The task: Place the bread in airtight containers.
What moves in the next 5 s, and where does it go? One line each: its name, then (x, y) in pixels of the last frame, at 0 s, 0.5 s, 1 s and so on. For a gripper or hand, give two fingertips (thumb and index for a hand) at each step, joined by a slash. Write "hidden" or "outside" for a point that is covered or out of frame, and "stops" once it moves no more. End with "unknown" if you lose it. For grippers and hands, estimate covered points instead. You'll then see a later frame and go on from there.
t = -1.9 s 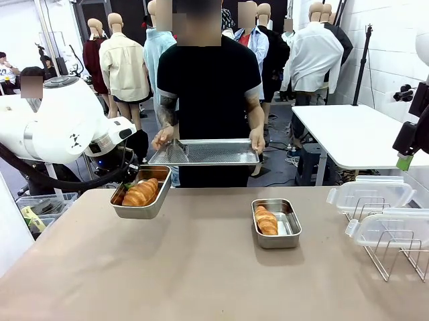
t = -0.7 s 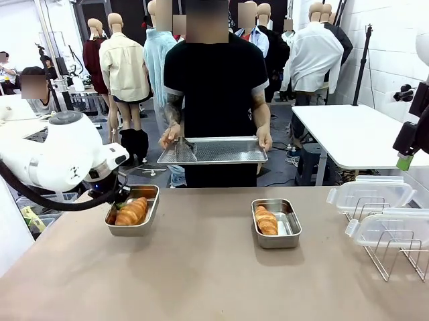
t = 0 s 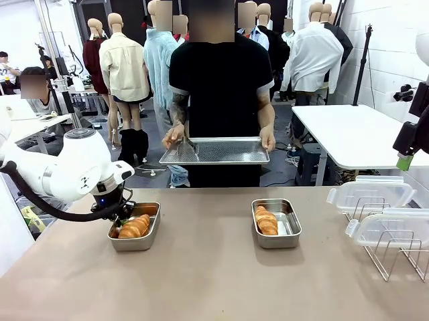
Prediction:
flat metal tray: (215, 150) (214, 150) (237, 152) (284, 135) (326, 123) (354, 131) (367, 140) (370, 142) stops
metal tongs: (186, 145) (184, 144) (205, 149) (271, 134) (325, 125) (359, 133) (373, 144) (375, 147) stops
human hand on the left: (174, 139)/(168, 148) (172, 138)/(166, 147) (193, 142)/(188, 155) (261, 128)/(262, 144) (317, 121)/(322, 134) (357, 128)/(363, 141) (373, 140)/(380, 152) (365, 140)/(375, 154) (337, 144)/(347, 159) (253, 164)/(254, 178) (188, 178)/(185, 191)
human hand on the right: (265, 146)/(269, 152) (263, 145)/(267, 151) (275, 139)/(280, 144) (291, 119)/(299, 123) (316, 109)/(320, 106) (339, 116)/(342, 109) (349, 125)/(351, 119) (341, 125)/(348, 120) (321, 130)/(331, 124) (287, 159)/(294, 158) (269, 182)/(274, 187)
robot's left gripper: (126, 226)/(119, 226) (130, 209)/(115, 209) (109, 187)/(81, 185) (66, 175)/(36, 176) (53, 183)/(23, 184) (50, 176)/(20, 177) stops

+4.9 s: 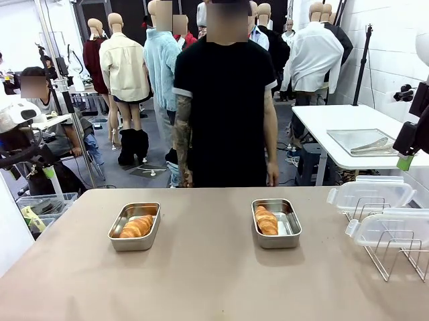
human hand on the left: (190, 178)/(187, 191) (182, 180)/(179, 192) (175, 182)/(172, 193) (181, 183)/(178, 193) (191, 183)/(188, 194) (196, 184)/(192, 194) stops
human hand on the right: (270, 182)/(275, 187) (263, 183)/(269, 189) (256, 185)/(263, 191) (257, 186)/(263, 193) (264, 186)/(269, 193) (268, 186)/(273, 193) stops
robot's right gripper: outside/(403, 169) outside/(403, 169) outside/(403, 169) outside/(415, 188) outside (416, 192)/outside (403, 199)/(414, 219) (390, 205)/(400, 224) (389, 209)/(396, 227) (390, 218)/(392, 227) (389, 218)/(389, 220)

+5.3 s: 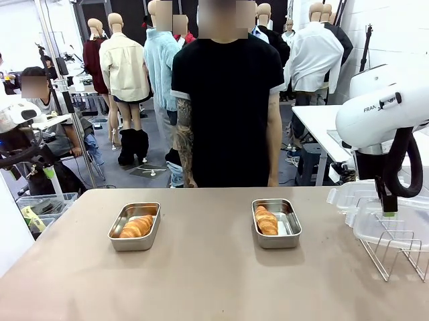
clear plastic snap lid: (394, 223) (394, 222) (375, 194) (350, 161) (326, 127) (317, 126) (314, 127) (311, 134) (266, 136) (216, 140) (216, 150)
human hand on the left: (196, 184)/(193, 194) (196, 184)/(193, 194) (214, 172)/(212, 186) (236, 158)/(237, 175) (257, 144)/(261, 165) (278, 136)/(292, 151) (279, 135)/(296, 142) (278, 139)/(294, 145) (238, 136)/(252, 154) (198, 138)/(211, 146) (201, 148)/(210, 155)
human hand on the right: (269, 186)/(273, 193) (269, 186)/(273, 193) (281, 173)/(285, 184) (297, 158)/(300, 172) (312, 142)/(315, 160) (323, 128)/(339, 144) (326, 130)/(344, 141) (324, 132)/(340, 143) (280, 119)/(283, 127) (242, 135)/(233, 142) (239, 148)/(235, 155)
robot's right gripper: (389, 217)/(389, 219) (389, 216)/(389, 218) (390, 194)/(390, 196) (357, 148)/(358, 149) (318, 123)/(319, 125) (311, 122)/(312, 124) (307, 123)/(308, 125) (317, 114)/(325, 124) (367, 117)/(382, 133) (378, 138)/(393, 153) (383, 154)/(396, 168)

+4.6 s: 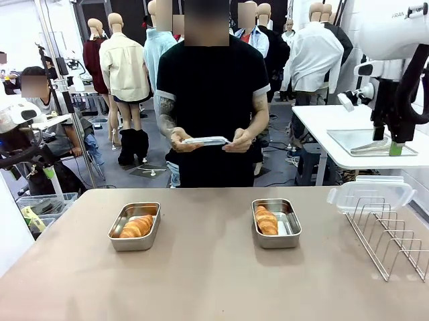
clear plastic snap lid: (206, 141) (218, 153) (230, 165) (266, 197) (277, 214) stops
human hand on the left: (191, 138)/(203, 144) (203, 150)/(211, 157) (216, 162)/(219, 171) (249, 195)/(238, 204) (259, 211)/(245, 218) (258, 212)/(245, 221) (260, 214)/(248, 223) (270, 215)/(267, 230) (288, 217)/(290, 240) (258, 197)/(259, 222) (198, 172)/(198, 191)
human hand on the right: (235, 140)/(224, 147) (240, 149)/(238, 156) (245, 159)/(251, 166) (280, 191)/(296, 193) (289, 208)/(307, 211) (289, 210)/(307, 216) (290, 210)/(306, 219) (286, 206)/(295, 215) (278, 198)/(287, 209) (276, 189)/(287, 194) (267, 178)/(278, 179)
robot's right gripper: (379, 143)/(393, 157) (383, 154)/(396, 167) stops

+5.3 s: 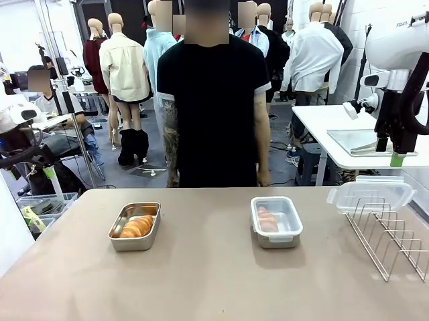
clear plastic snap lid: (372, 195) (372, 195) (372, 195) (372, 195) (372, 195) (372, 195) (371, 194) (371, 192) (370, 191) (371, 185) (367, 164)
human hand on the left: (178, 182)/(174, 193) (177, 182)/(173, 193) (176, 182)/(172, 193) (188, 183)/(184, 194) (195, 184)/(191, 194) (198, 184)/(194, 194) (198, 184)/(194, 194) (197, 184)/(193, 194) (196, 184)/(192, 194) (196, 184)/(192, 194) (207, 178)/(204, 188)
human hand on the right: (259, 181)/(265, 187) (256, 183)/(262, 189) (254, 185)/(259, 191) (261, 186)/(266, 193) (266, 186)/(271, 193) (269, 186)/(274, 193) (269, 186)/(274, 193) (269, 186)/(273, 193) (268, 186)/(273, 193) (267, 186)/(272, 193) (276, 181)/(277, 190)
robot's right gripper: (381, 153)/(394, 167) (381, 153)/(394, 167) (381, 155)/(394, 168) (376, 163)/(385, 179) (370, 169)/(379, 184) (364, 174)/(373, 189) (360, 181)/(369, 193) (362, 185)/(366, 191) (364, 185)/(364, 186) (364, 183)/(365, 184) (367, 158)/(368, 159)

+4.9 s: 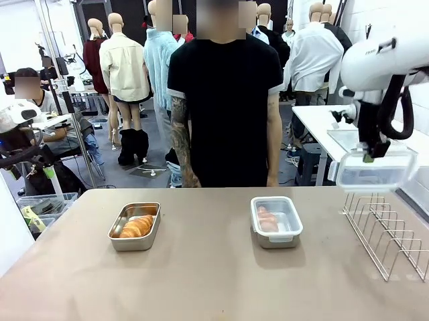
clear plastic snap lid: (373, 171) (343, 138) (313, 130) (313, 130) (313, 131) (274, 111) (206, 133) (195, 139) (188, 145) (180, 152) (160, 177)
human hand on the left: (200, 183)/(195, 193) (237, 157)/(239, 169) (280, 138)/(294, 157) (281, 137)/(296, 148) (282, 138)/(298, 141) (254, 125)/(258, 155) (188, 124)/(184, 138) (179, 134)/(185, 145) (173, 142)/(180, 152) (166, 149)/(161, 158) (146, 173)/(133, 179)
human hand on the right: (267, 186)/(272, 193) (310, 161)/(297, 177) (311, 132)/(327, 147) (313, 132)/(329, 143) (314, 132)/(330, 141) (284, 110)/(284, 117) (226, 126)/(221, 121) (214, 134)/(213, 137) (205, 141)/(208, 149) (197, 148)/(201, 155) (177, 171)/(184, 177)
robot's right gripper: (367, 165)/(368, 167) (340, 133)/(342, 135) (310, 125)/(312, 127) (308, 123)/(309, 125) (322, 117)/(329, 126) (374, 117)/(391, 133) (385, 141)/(404, 154) stops

